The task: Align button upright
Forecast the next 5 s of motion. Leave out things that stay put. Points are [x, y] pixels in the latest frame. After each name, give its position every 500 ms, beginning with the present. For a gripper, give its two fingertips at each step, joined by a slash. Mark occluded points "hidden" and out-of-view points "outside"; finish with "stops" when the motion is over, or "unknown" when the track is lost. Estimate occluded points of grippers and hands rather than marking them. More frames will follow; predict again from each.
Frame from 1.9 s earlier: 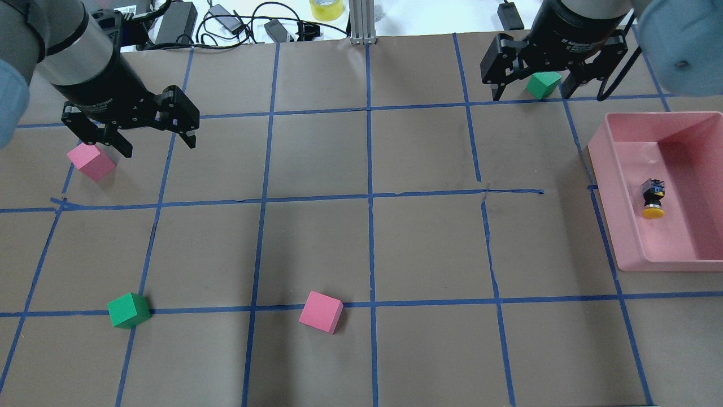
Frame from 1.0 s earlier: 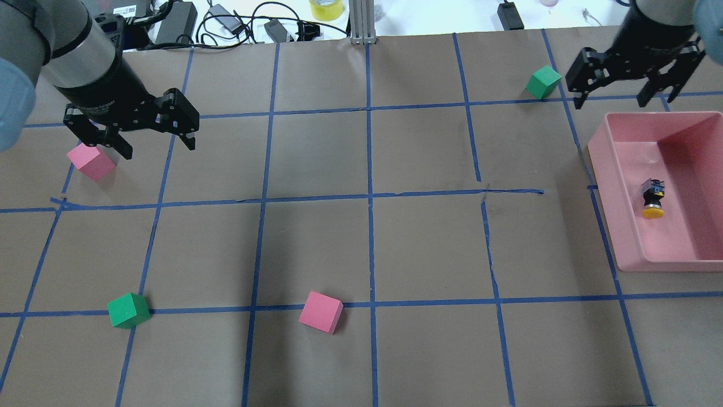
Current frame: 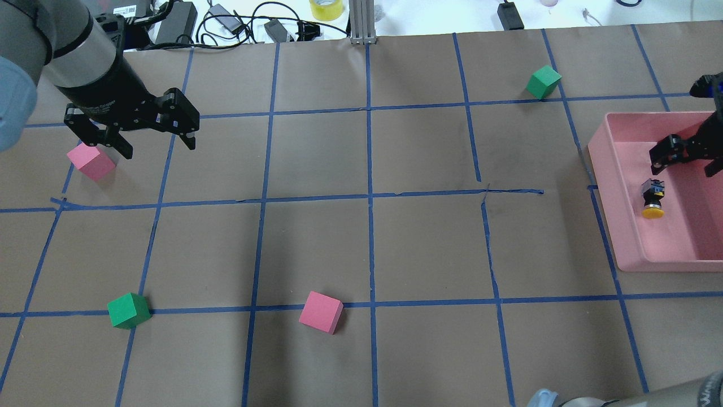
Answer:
yellow-capped black push button: [653, 198] [653, 198] [653, 198] [653, 198] [653, 198] [653, 198] [654, 197] [659, 189] [669, 168] [656, 126] [539, 115]
robot's right gripper: [657, 169]/[707, 172] [650, 187]/[696, 191] [646, 190]/[690, 193] [642, 193]/[683, 196] [639, 196]/[680, 199] [637, 201]/[674, 203] [641, 204]/[666, 204] [649, 201]/[664, 200] [661, 179]/[677, 178] [650, 126]/[666, 124] [540, 110]/[556, 111]

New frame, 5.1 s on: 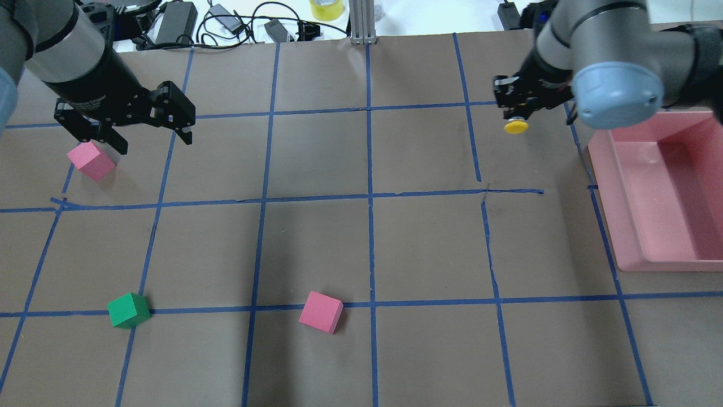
yellow-capped black push button: [513, 114] [449, 150] [385, 186] [364, 201] stops
robot's left gripper: [128, 150]/[188, 140] [129, 154]/[188, 144] [130, 155]/[189, 146] [130, 156]/[189, 147] [130, 157]/[189, 147] [131, 157]/[190, 148] [133, 156]/[191, 147] [137, 154]/[193, 144] [181, 156]/[232, 145] [268, 181]/[313, 168] [312, 200]/[352, 184]
robot's right gripper: [507, 115]/[523, 116] [387, 169]/[402, 169] [364, 196]/[378, 193] [358, 203]/[371, 200] [354, 208]/[367, 205] [353, 207]/[369, 204] [347, 207]/[375, 202] [361, 172]/[406, 170] [447, 134]/[503, 134] [500, 91]/[566, 94] [509, 85]/[576, 83]

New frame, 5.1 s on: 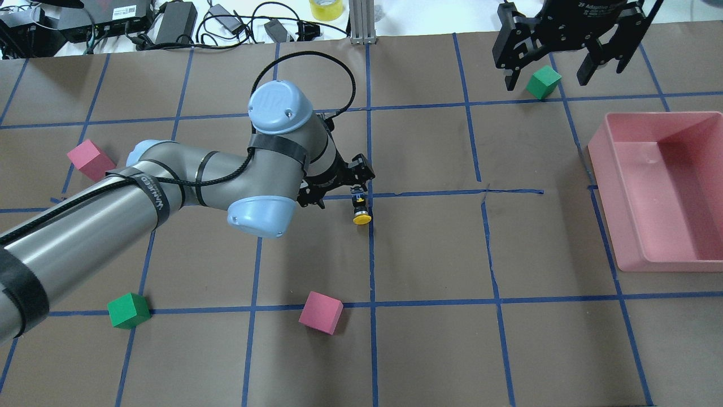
yellow-capped black push button: [360, 205] [360, 205] [360, 205] [361, 205] [362, 205] [368, 199] [378, 189] [379, 184] [373, 186] [367, 194] [365, 197]
robot's left gripper: [321, 203]/[360, 187] [341, 223]/[377, 208] [345, 224]/[376, 211] [346, 220]/[376, 207] [356, 219]/[370, 212] [362, 211]/[376, 202] [380, 204]/[389, 188] [377, 192]/[383, 174] [371, 194]/[374, 176] [369, 205]/[371, 188] [365, 206]/[366, 191]

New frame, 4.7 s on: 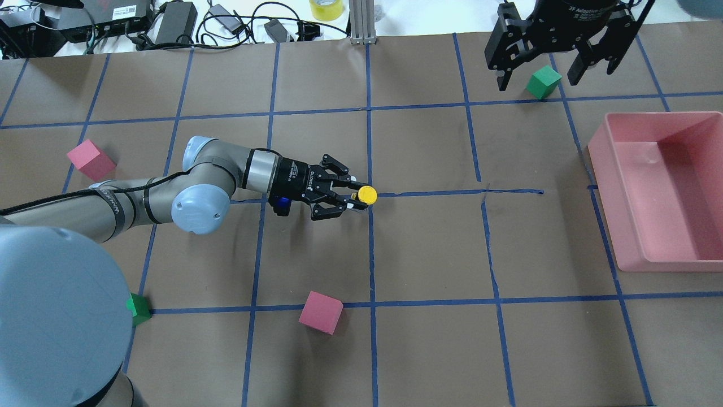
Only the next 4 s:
robot's left gripper: [366, 205]/[367, 189] [366, 204]/[367, 190] [368, 199]/[368, 185] [369, 200]/[369, 186] [368, 204]/[368, 188] [358, 203]/[360, 170] [324, 156]/[326, 119] [229, 126]/[250, 87] [136, 98]/[185, 82]

